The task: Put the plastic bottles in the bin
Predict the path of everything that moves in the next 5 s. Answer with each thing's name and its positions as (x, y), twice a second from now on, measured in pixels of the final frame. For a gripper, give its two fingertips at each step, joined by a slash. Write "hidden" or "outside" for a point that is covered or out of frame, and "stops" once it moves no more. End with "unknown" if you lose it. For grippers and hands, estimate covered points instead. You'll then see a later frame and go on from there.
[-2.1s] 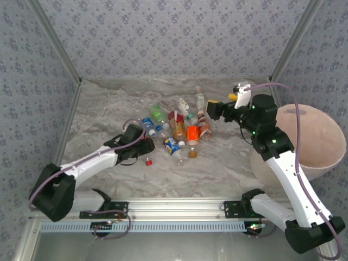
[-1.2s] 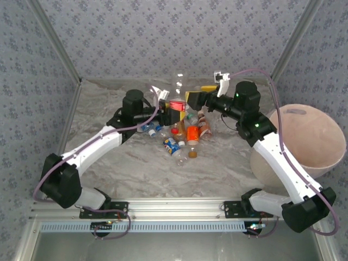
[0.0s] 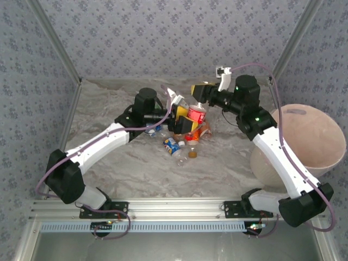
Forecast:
clear bottle with red label: (199, 108) (226, 107) (265, 101) (302, 100) (287, 126) (283, 135) (278, 135) (275, 133) stops
pale pink bin: (298, 145) (298, 145) (298, 145) (298, 145) (298, 145) (295, 145) (291, 144) stops
robot's left gripper: (191, 114)/(197, 124) (161, 107)/(177, 113) (143, 108)/(159, 106) (145, 111)/(161, 107) (145, 112)/(161, 108) (145, 114)/(161, 109) (144, 115)/(160, 110) (139, 117)/(155, 110) (135, 123)/(150, 114) (133, 126)/(148, 116) (132, 127)/(148, 117)
robot's right gripper: (193, 87)/(201, 86) (221, 84)/(233, 83) (268, 77)/(286, 78) (305, 84)/(325, 89) (287, 110)/(302, 116) (277, 115)/(291, 121) (273, 110)/(293, 120) (260, 97)/(283, 103) (202, 104)/(223, 99) (203, 119)/(220, 117) (203, 126)/(216, 125)

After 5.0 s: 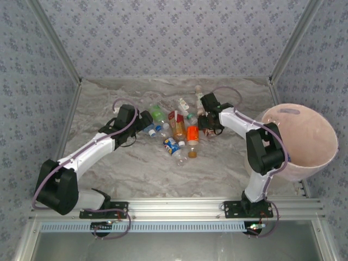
brown coffee bottle: (206, 126) (208, 119) (211, 112) (220, 95) (250, 84) (299, 100) (317, 119) (319, 126) hidden hidden hidden
blue-label bottle with white cap: (146, 122) (144, 123) (142, 124) stops
orange-label bottle: (192, 139) (193, 139) (194, 138) (195, 138) (195, 138) (194, 139) (194, 139) (193, 140) (191, 141) (188, 142) (186, 142)
blue-label bottle with blue cap: (172, 147) (169, 149) (165, 150) stops
robot's left gripper: (132, 127)/(148, 117) (132, 127)/(148, 118) (133, 130)/(149, 120) (134, 129)/(149, 119) (132, 130)/(146, 119) (130, 129)/(145, 118) (129, 128)/(144, 117) (129, 127)/(143, 115) (124, 126)/(138, 114) (127, 130)/(141, 120) (135, 133)/(149, 124)
robot's right gripper: (203, 126)/(216, 125) (200, 128)/(212, 127) (205, 118)/(216, 118) (214, 99)/(226, 98) (243, 89)/(258, 89) (295, 105)/(312, 110) (309, 126)/(324, 132) (310, 131)/(331, 140) (305, 126)/(330, 138) (278, 110)/(305, 120) (262, 103)/(287, 111)

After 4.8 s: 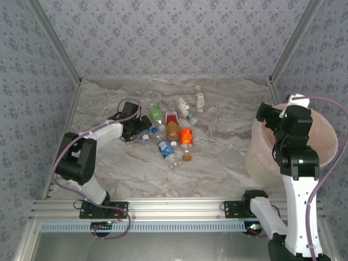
blue-label bottle with white cap: (141, 126) (141, 127) (141, 126) (141, 118) (140, 109) (150, 105) (166, 104) (174, 106) (188, 105) (213, 102) (247, 102)
robot's left gripper: (132, 134)/(147, 125) (137, 133)/(150, 126) (138, 130)/(148, 125) (133, 127)/(143, 122) (134, 117)/(143, 113) (149, 107)/(155, 105) (167, 108)/(171, 110) (172, 109)/(176, 111) (169, 107)/(177, 111) (153, 104)/(165, 105) (146, 106)/(159, 103)
robot's right gripper: (267, 105)/(293, 114) (256, 103)/(281, 109) (243, 101)/(267, 104) (210, 104)/(231, 100) (187, 101)/(207, 99) (168, 95)/(183, 95) (163, 92)/(176, 93) (165, 92)/(172, 92) (179, 91)/(189, 90) (206, 88)/(219, 87) (241, 88)/(257, 87)

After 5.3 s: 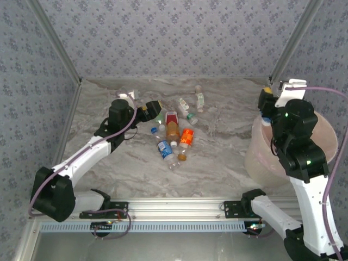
blue-label bottle with white cap: (273, 104) (298, 117) (293, 135) (286, 149) (283, 152) hidden hidden (283, 152) stops
orange-label bottle: (185, 142) (185, 142) (185, 142) (185, 142) (185, 142) (185, 142) (185, 142) (187, 141) (189, 140) (192, 138) (197, 130)
robot's left gripper: (145, 108)/(159, 103) (145, 109)/(158, 103) (148, 108)/(161, 101) (148, 108)/(160, 101) (146, 109)/(158, 101) (142, 115)/(154, 106) (137, 120)/(149, 110) (136, 121)/(148, 110) (136, 123)/(148, 112) stops
robot's right gripper: (268, 89)/(286, 91) (291, 105)/(309, 110) (291, 121)/(307, 125) (284, 124)/(310, 131) (276, 113)/(303, 122) (221, 98)/(244, 95) (195, 114)/(214, 114) (184, 131)/(199, 134) (184, 136)/(199, 139) (189, 139)/(200, 141) (191, 122)/(202, 123)

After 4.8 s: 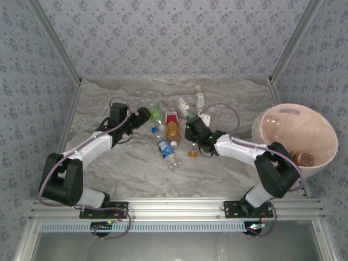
orange-label bottle: (194, 138) (200, 119) (220, 103) (284, 102) (284, 117) (284, 133) (284, 148) (284, 148) hidden hidden hidden
robot's left gripper: (136, 124)/(148, 113) (137, 125)/(148, 114) (137, 126)/(149, 114) (139, 129)/(151, 117) (140, 127)/(151, 116) (140, 125)/(151, 114) (140, 125)/(151, 114) (140, 132)/(152, 120) (146, 144)/(161, 134) (151, 144)/(164, 135) (154, 144)/(164, 137)
robot's right gripper: (190, 131)/(200, 133) (195, 111)/(207, 111) (213, 94)/(227, 93) (278, 91)/(296, 96) (296, 112)/(313, 118) (286, 121)/(308, 130) (283, 115)/(310, 127) (267, 105)/(291, 113) (230, 105)/(251, 103) (205, 112)/(227, 104) (202, 114)/(223, 104)

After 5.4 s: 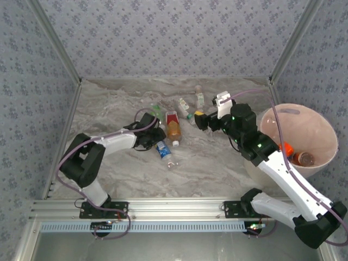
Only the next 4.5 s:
blue-label bottle with blue cap: (163, 150) (165, 139) (167, 128) (169, 117) (169, 117) (171, 116) (195, 108) (233, 98) (273, 96) (307, 117)
robot's left gripper: (153, 142)/(162, 136) (148, 125)/(156, 121) (158, 103)/(166, 102) (164, 101)/(171, 101) (165, 102)/(173, 101) (164, 103)/(176, 102) (154, 98)/(166, 97) (137, 103)/(153, 98) (139, 109)/(154, 102) (141, 110)/(155, 101)
robot's right gripper: (197, 112)/(218, 103) (191, 112)/(211, 105) (168, 126)/(183, 116) (159, 122)/(173, 115) (159, 119)/(169, 115) (163, 117)/(170, 114) (183, 112)/(190, 109) (222, 97)/(232, 95) (263, 95)/(275, 95) (307, 115)/(320, 119)

